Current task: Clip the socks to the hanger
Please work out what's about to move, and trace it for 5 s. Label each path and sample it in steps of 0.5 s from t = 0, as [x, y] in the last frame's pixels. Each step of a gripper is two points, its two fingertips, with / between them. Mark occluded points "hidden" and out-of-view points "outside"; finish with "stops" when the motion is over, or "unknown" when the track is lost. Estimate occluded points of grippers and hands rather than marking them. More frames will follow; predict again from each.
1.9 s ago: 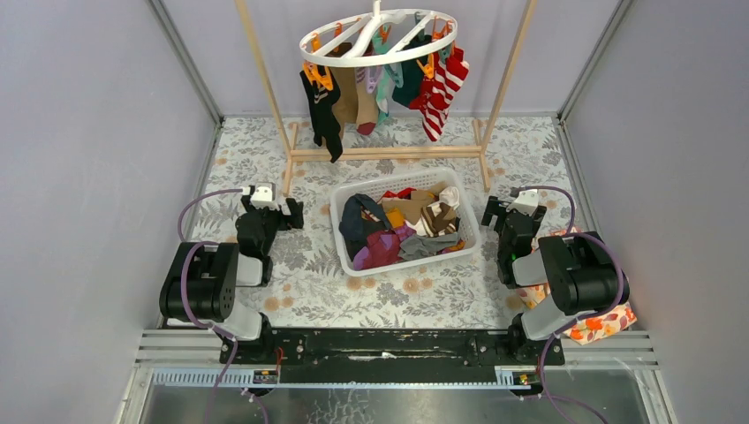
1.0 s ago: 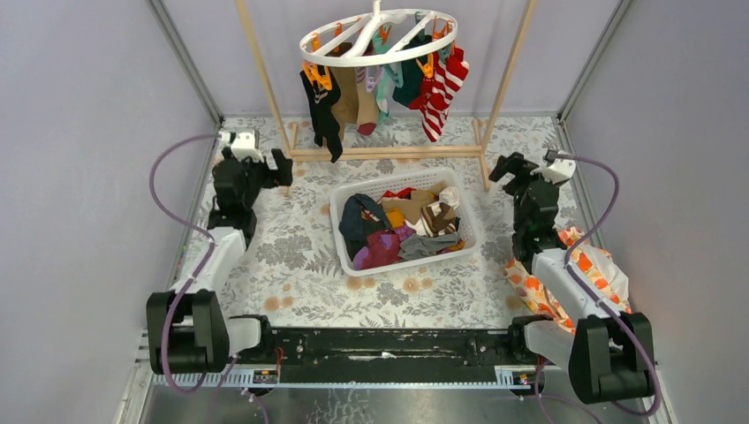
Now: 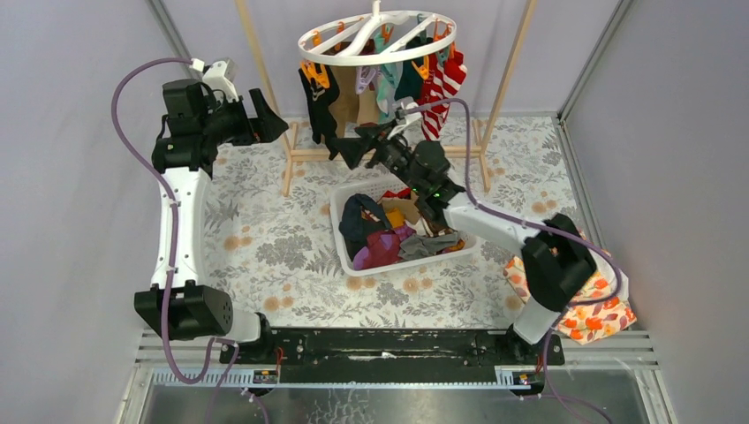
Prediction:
robot's left gripper: [257, 126]/[287, 124] [254, 132]/[285, 130] [250, 133]/[281, 132] [248, 133]/[281, 134] [249, 138]/[281, 138] [248, 138]/[281, 139] [253, 138]/[285, 138] [300, 111]/[328, 110] [322, 101]/[346, 97] [338, 93]/[359, 85] [336, 88]/[355, 82]
robot's right gripper: [333, 139]/[355, 128] [313, 97]/[335, 89] [304, 86]/[320, 78] [310, 87]/[319, 80] [317, 79]/[326, 73] [319, 71]/[323, 69] [327, 84]/[331, 81] [350, 82]/[355, 79] [349, 89]/[354, 85] [346, 91]/[351, 87] [342, 89]/[347, 85]

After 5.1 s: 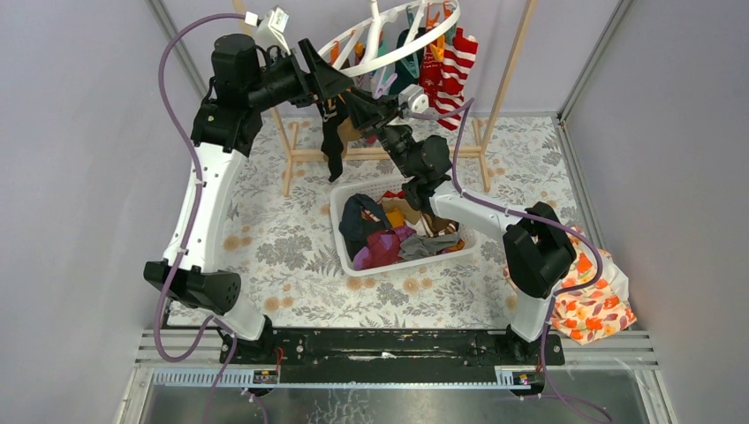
white sock: hidden hidden hidden hidden hidden hidden hidden [449, 199] [436, 189] [384, 169] [390, 189]
robot's right gripper: [341, 89]/[346, 85] [341, 89]/[346, 85] [338, 92]/[348, 86] [356, 158]/[386, 139] [395, 193]/[425, 187] [429, 202]/[457, 209] [441, 198]/[460, 207] [444, 190]/[444, 190] [436, 169]/[436, 169] [393, 150]/[393, 150] [386, 187]/[386, 187]

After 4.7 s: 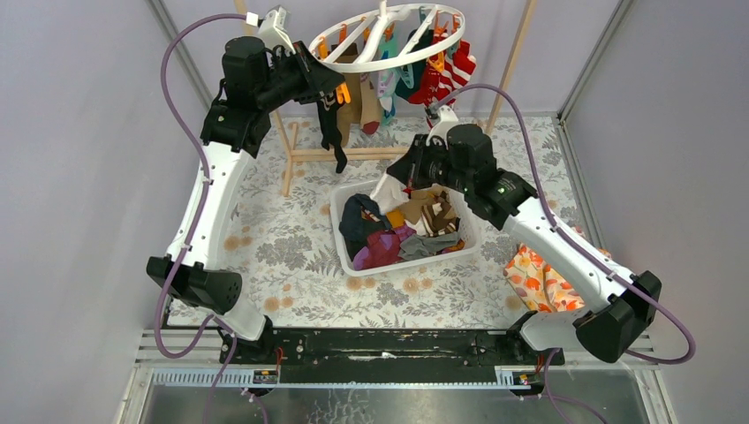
white sock: [390, 191] [390, 187] [391, 181] [387, 205] [383, 235] [383, 236] [386, 233] stops
robot's right gripper: [389, 170]/[389, 170] [385, 200]/[385, 200] [392, 158]/[392, 158] [404, 178]/[404, 178] [361, 235]/[378, 228] [416, 220]/[434, 228] [414, 220]/[427, 231] [418, 222]/[430, 235] [416, 215]/[423, 225] [416, 211]/[420, 219] [420, 207]/[420, 207]

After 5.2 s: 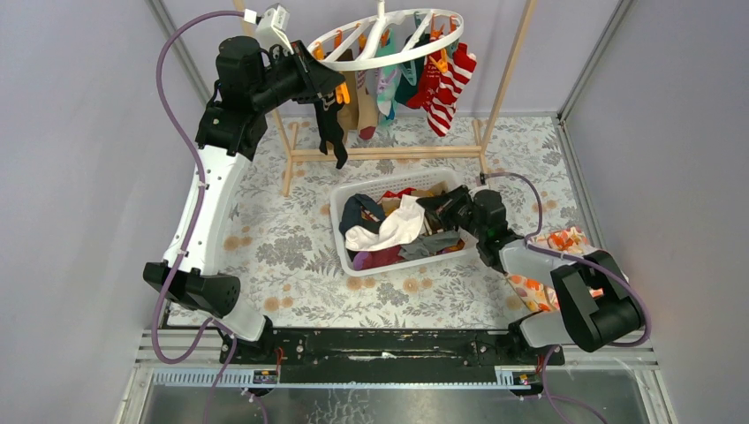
white sock: [390, 228] [380, 201] [366, 171] [359, 148] [359, 152] [359, 151] [359, 152] [360, 155] [359, 148] [358, 147] [363, 163]
robot's left gripper: [339, 77]/[343, 76] [350, 80]/[353, 79] [359, 81]/[361, 81] [360, 81]/[362, 81] [357, 81]/[359, 80] stops
robot's right gripper: [419, 200]/[419, 200] [390, 151]/[390, 151] [372, 134]/[372, 134] [364, 113]/[364, 113] [363, 111]/[363, 111] [361, 110]/[361, 110] [361, 113]/[361, 113] [362, 111]/[362, 111] [362, 105]/[362, 105] [360, 109]/[360, 109] [377, 141]/[377, 141]

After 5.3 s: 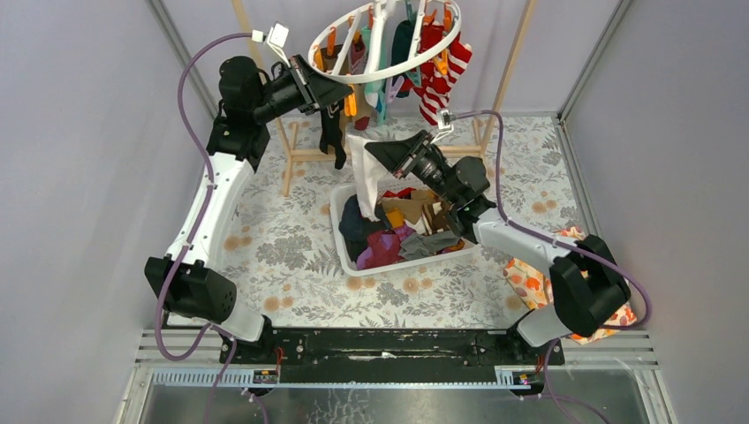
white sock: [366, 173] [370, 157] [372, 155] [370, 158] [370, 157] [371, 157] [369, 160] [370, 154] [371, 148] stops
robot's left gripper: [350, 89]/[352, 89] [354, 92]/[357, 91] [359, 93]/[361, 92] [359, 92]/[362, 91] [360, 92]/[363, 92] [360, 93]/[363, 92] [360, 92]/[363, 92] [361, 93]/[365, 93] stops
robot's right gripper: [368, 143]/[368, 143] [373, 129]/[373, 129] [369, 125]/[369, 125] [369, 124]/[369, 124] [367, 119]/[367, 119] [369, 122]/[369, 122] [365, 126]/[365, 126] [368, 110]/[368, 110] stops

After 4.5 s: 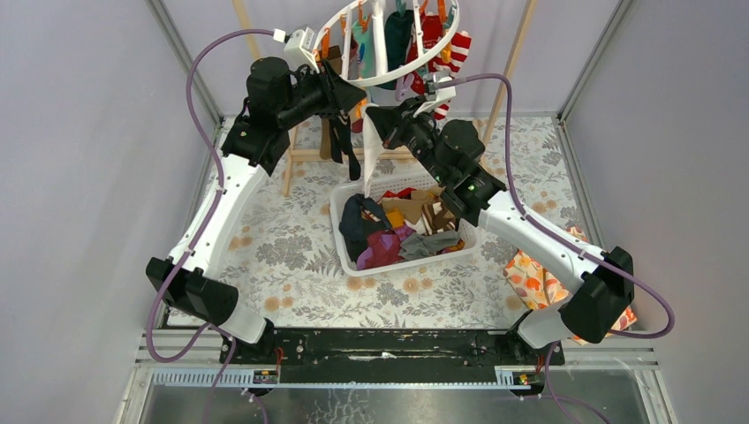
white sock: [371, 148] [370, 143] [360, 136] [348, 129] [340, 127] [339, 126] [339, 126] [337, 125] [340, 126] [336, 130] [328, 128]
robot's left gripper: [360, 92]/[365, 92] [350, 95]/[369, 94] [337, 97]/[367, 98] [337, 100]/[361, 102] [341, 103]/[355, 105] [337, 93]/[352, 96] [329, 89]/[355, 95] [327, 87]/[354, 93] [326, 87]/[353, 93] [329, 86]/[355, 91] [340, 79]/[366, 86]
robot's right gripper: [369, 108]/[369, 108] [368, 106]/[368, 106] [361, 123]/[382, 116] [394, 111]/[409, 107] [378, 105]/[389, 103] [362, 99]/[369, 96] [361, 91]/[362, 84] [352, 93]/[353, 86] [354, 90]/[354, 89] [347, 93]/[350, 92] [342, 94]/[345, 93]

